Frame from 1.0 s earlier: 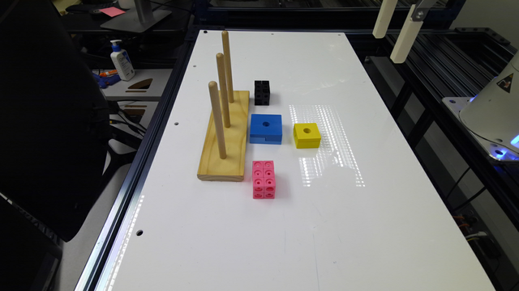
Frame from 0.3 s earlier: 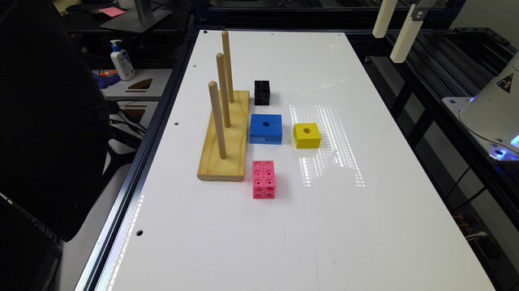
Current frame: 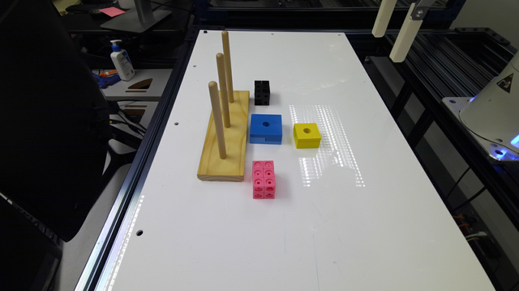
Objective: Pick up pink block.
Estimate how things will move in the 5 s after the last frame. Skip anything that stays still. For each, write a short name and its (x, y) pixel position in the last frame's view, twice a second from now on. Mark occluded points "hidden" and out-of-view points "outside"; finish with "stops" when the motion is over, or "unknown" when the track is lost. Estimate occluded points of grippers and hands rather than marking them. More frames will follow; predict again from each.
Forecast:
gripper: (385, 44) (386, 46) (379, 53) (366, 58) (359, 64) (349, 69) (328, 77) (313, 83) (311, 84) (305, 83) (301, 82)

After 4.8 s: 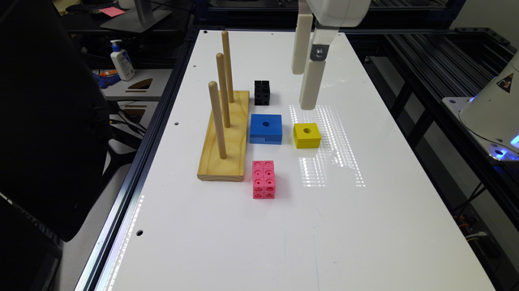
gripper: (304, 83) (293, 87) (283, 112) (281, 122) (277, 140) (277, 141) (276, 156) (275, 161) (275, 163) (272, 165) (271, 173)

